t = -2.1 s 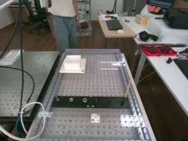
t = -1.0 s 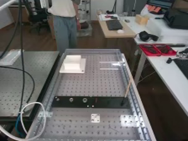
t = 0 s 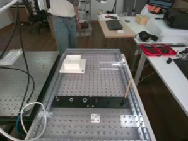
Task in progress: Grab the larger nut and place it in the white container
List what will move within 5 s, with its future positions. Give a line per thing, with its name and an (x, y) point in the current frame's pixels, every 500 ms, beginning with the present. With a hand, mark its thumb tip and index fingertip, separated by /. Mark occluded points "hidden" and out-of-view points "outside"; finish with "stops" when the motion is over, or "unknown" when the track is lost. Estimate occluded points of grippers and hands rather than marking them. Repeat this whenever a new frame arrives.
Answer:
five-fingered robot hand: outside outside (82, 23)/(98, 17) (70, 58)/(91, 58) (63, 83)/(79, 85) (64, 90)/(75, 91) (67, 93)/(75, 93) (68, 95)/(75, 94) (69, 96)/(76, 95) stops
human hand in black glove on the left: outside outside outside (60, 4)/(66, 6) (59, 12)/(65, 14) (60, 16)/(66, 18) (61, 19)/(67, 20) stops
bare human hand on the right: (77, 29)/(78, 31) outside outside (76, 30)/(77, 32) (75, 28)/(76, 30) (74, 29)/(75, 31) stops

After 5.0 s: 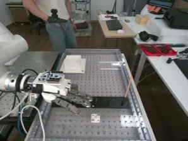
five-fingered robot hand: (70, 97)/(75, 96) (69, 97)/(74, 97) (69, 98)/(74, 97) (69, 98)/(74, 98) (69, 98)/(74, 98) (69, 98)/(74, 98) (69, 98)/(74, 98) (69, 99)/(73, 98) stops

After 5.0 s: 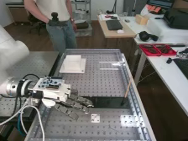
five-fingered robot hand: (69, 100)/(73, 100) (69, 100)/(73, 100) (72, 88)/(76, 87) (75, 75)/(79, 75) (78, 60)/(82, 60) (76, 53)/(81, 53) (73, 55)/(78, 55) (72, 59)/(77, 58) (70, 58)/(80, 56) (74, 47)/(88, 43) (77, 36)/(96, 29)
human hand in black glove on the left: (62, 23)/(68, 25) (62, 23)/(68, 25) (64, 18)/(69, 19) (65, 12)/(71, 12) (67, 9)/(72, 9) (66, 9)/(70, 9) (64, 11)/(69, 11) (63, 13)/(69, 13) (63, 11)/(69, 12) outside outside
bare human hand on the right: (73, 30)/(75, 31) (73, 30)/(75, 32) (74, 29)/(75, 31) (74, 28)/(75, 30) (74, 28)/(76, 30) (75, 27)/(76, 29) (76, 27)/(77, 29) (76, 27)/(78, 29) (76, 28)/(78, 30) (86, 24)/(88, 26) (96, 20)/(99, 21)

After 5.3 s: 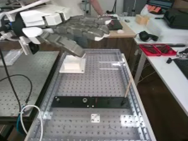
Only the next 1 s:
five-fingered robot hand: (79, 29)/(100, 21) (84, 31)/(105, 22) (89, 33)/(110, 24)
bare human hand on the right: (102, 18)/(106, 19) (104, 19)/(107, 21) (105, 21)/(109, 23)

